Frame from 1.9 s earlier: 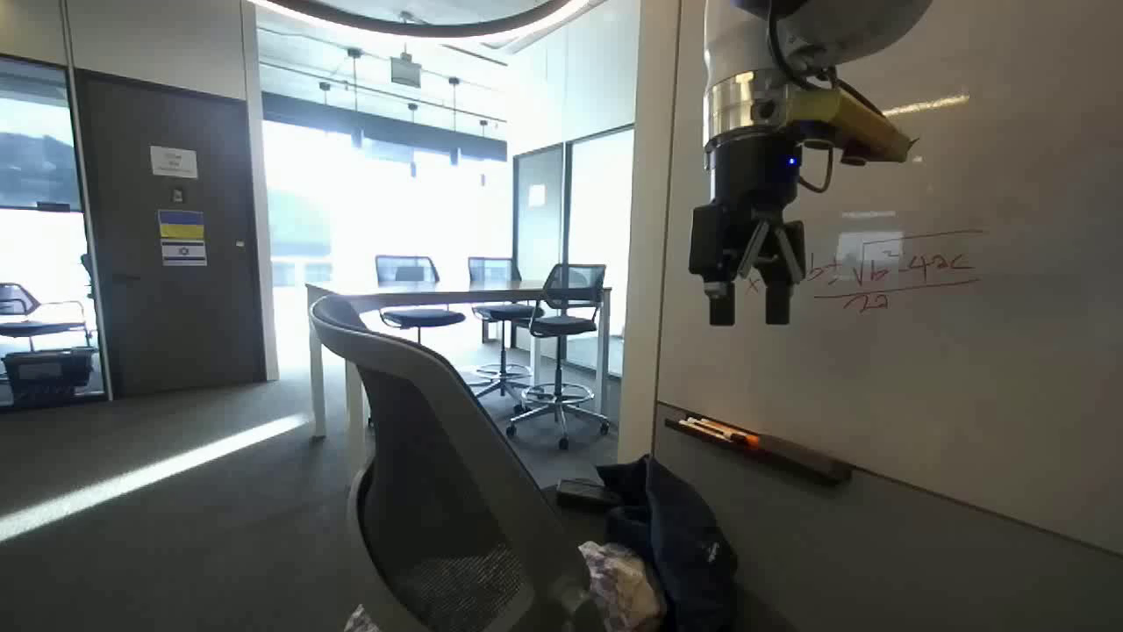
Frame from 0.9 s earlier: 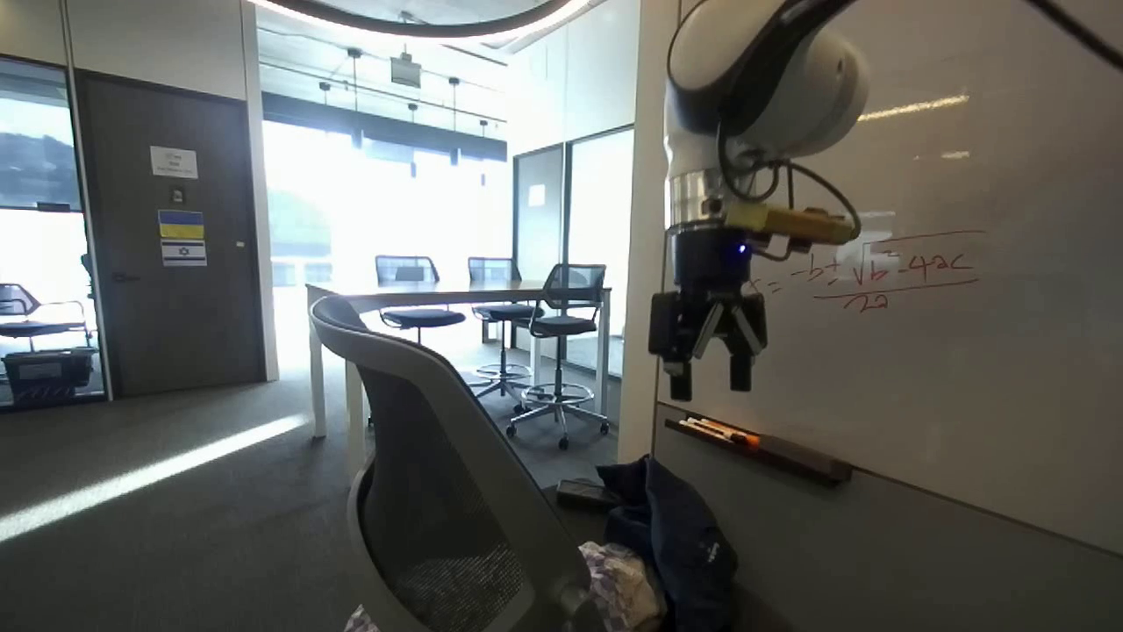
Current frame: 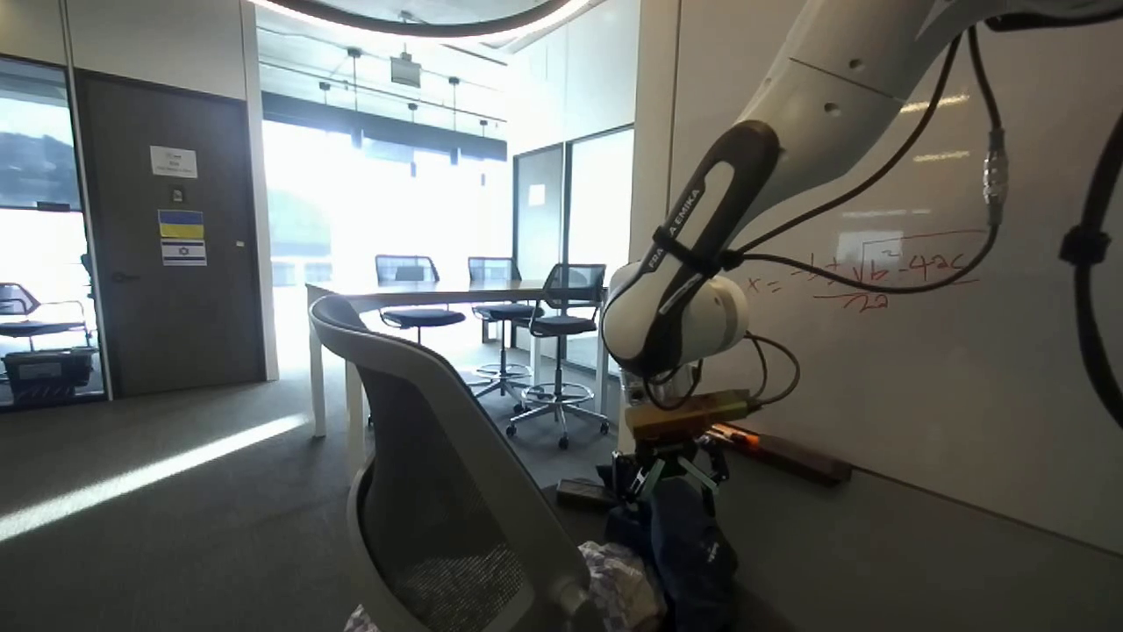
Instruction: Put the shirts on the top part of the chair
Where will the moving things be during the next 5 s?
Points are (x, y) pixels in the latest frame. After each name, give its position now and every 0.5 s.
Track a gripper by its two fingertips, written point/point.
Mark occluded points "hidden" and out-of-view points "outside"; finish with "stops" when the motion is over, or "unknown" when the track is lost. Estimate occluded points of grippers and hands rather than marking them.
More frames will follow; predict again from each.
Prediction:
dark navy shirt: (672, 551) (675, 563) (674, 565) (666, 537) (655, 499) (636, 450) (597, 385) (559, 320) (514, 242) (435, 193) (284, 137)
gripper: (708, 513)/(647, 526) (706, 544)/(647, 557) (699, 574)/(657, 582) (681, 577)/(672, 579) (680, 517)/(673, 519) (666, 412)/(660, 414) (630, 333)/(623, 335) (587, 273)/(580, 275) (545, 197)/(537, 199) (475, 148)/(467, 149) (344, 41)/(332, 40)

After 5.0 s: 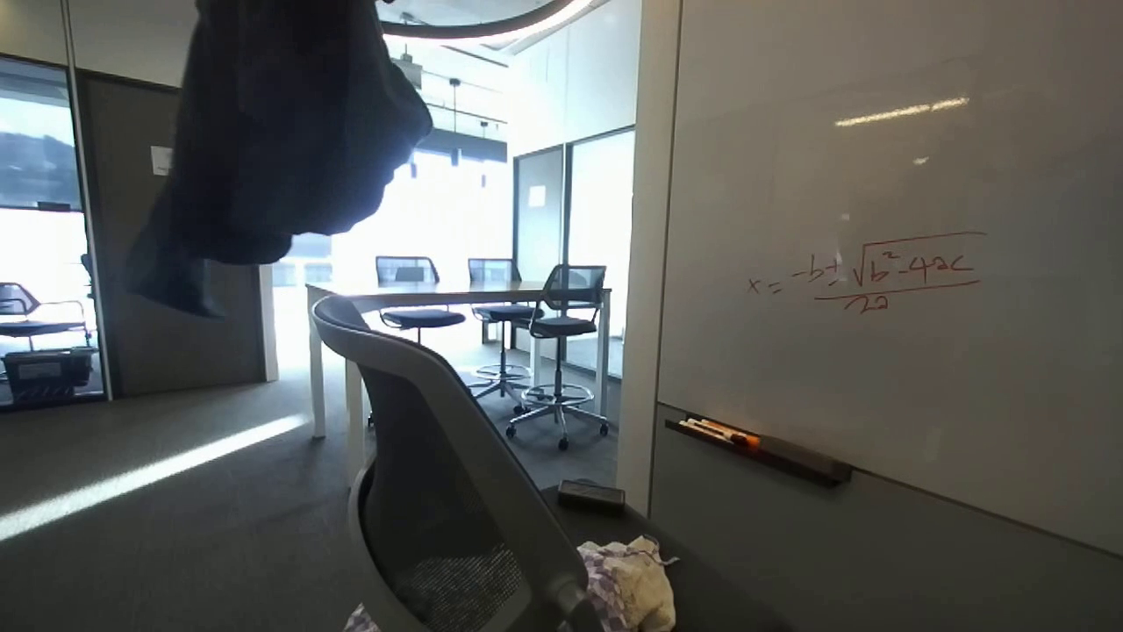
dark navy shirt: (284, 137) (325, 254) (353, 307) (356, 328) (418, 448) (447, 521) (444, 548) (442, 558) stops
gripper: (344, 41)/(332, 40) (354, 162)/(345, 165) (406, 241)/(401, 247) (438, 252)/(415, 283) (477, 266)/(442, 299) (527, 279)/(495, 302) (547, 364)/(516, 390) (564, 451)/(528, 475) (561, 546)/(518, 571) (596, 600)/outside (600, 620)/outside

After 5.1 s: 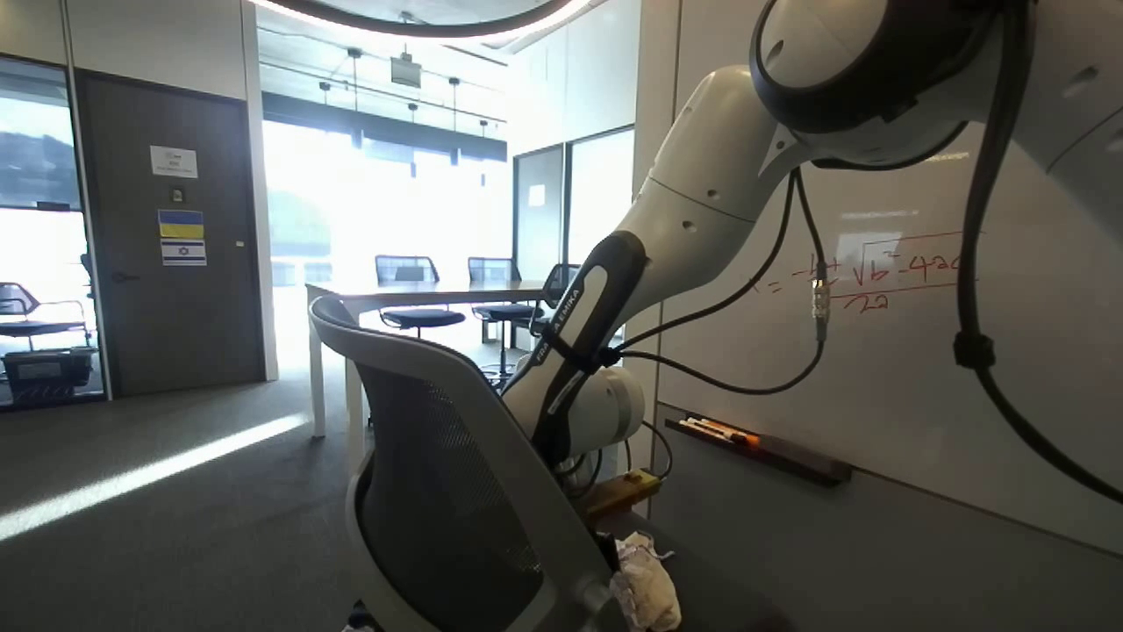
dark navy shirt: (447, 558) (461, 557) (481, 553) (496, 552) (509, 552) (518, 551) stops
purple checkered shirt: (567, 595) (564, 590) (574, 542) (586, 491) (599, 440) (587, 386) (546, 331) (536, 313) (530, 302) (523, 323) (517, 359)
gray mesh office chair: (477, 495) (497, 492) (512, 490) (521, 489) (529, 488) (535, 488) stops
gripper: (596, 622)/outside (590, 617)/(586, 618) (592, 545)/(589, 546) (594, 460)/(591, 461) (606, 356)/(603, 356) (610, 267)/(607, 267) (565, 182)/(562, 183) (555, 218)/(554, 220) (543, 183)/(545, 186) (551, 225)/(557, 231) (544, 254)/(574, 272)

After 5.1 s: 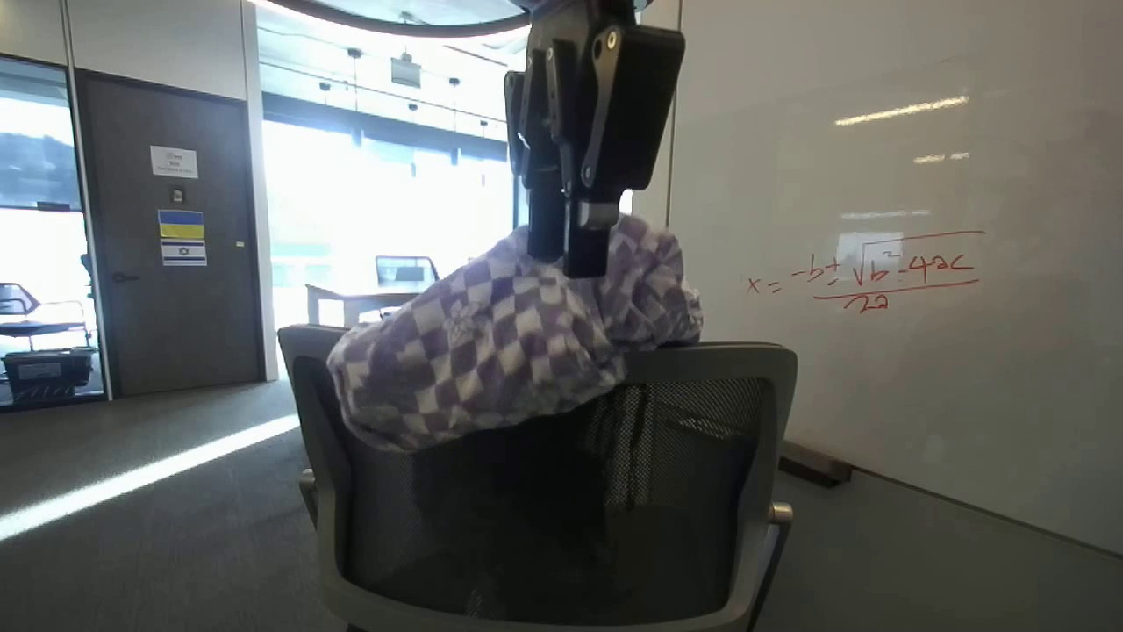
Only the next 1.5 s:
purple checkered shirt: (516, 363) (533, 421) stops
gripper: (544, 252)/(579, 271) (542, 206)/(602, 219) (568, 219)/(588, 228) (547, 261)/(532, 281)

